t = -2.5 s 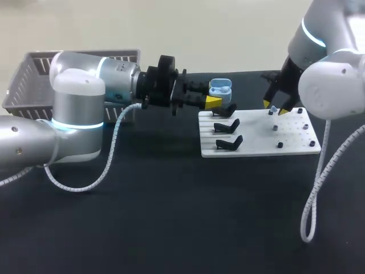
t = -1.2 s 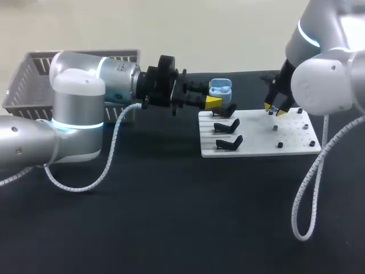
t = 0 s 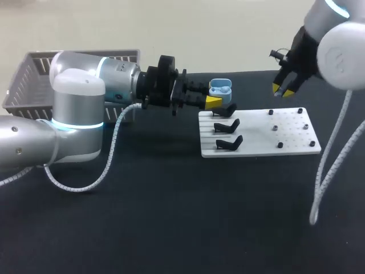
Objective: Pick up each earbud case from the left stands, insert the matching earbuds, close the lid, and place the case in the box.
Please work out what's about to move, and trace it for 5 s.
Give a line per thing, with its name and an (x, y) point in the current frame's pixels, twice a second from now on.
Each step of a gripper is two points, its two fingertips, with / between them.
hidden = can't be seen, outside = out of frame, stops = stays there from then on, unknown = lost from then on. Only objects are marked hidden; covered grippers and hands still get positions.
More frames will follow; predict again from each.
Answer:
light blue earbud: (279, 93) (273, 72) (254, 77) (234, 82) (222, 84) (219, 86) (217, 88) stops
robot's right gripper: (277, 93)/(282, 95) (271, 71)/(278, 73) (256, 77)/(263, 78) (231, 82)/(238, 81) (219, 82)/(225, 81) (217, 84)/(224, 83) (215, 88)/(222, 87) stops

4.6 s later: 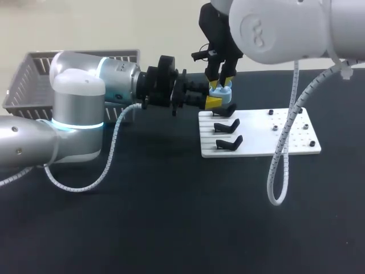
robot's right gripper: (215, 86)/(222, 85) (214, 88)/(221, 86) (215, 88)/(222, 86) (215, 89)/(222, 87) (212, 88)/(221, 86) (208, 64)/(243, 65) (222, 65)/(257, 72) (227, 74)/(262, 79) (223, 78)/(259, 82) (225, 82)/(262, 86) (224, 68)/(260, 73)

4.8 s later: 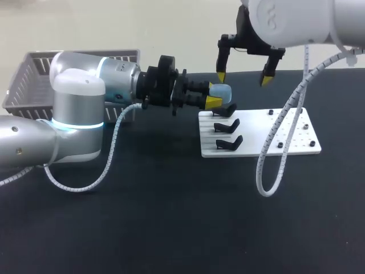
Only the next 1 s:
robot's right gripper: (225, 81)/(261, 84) (244, 54)/(281, 61) (261, 75)/(298, 81)

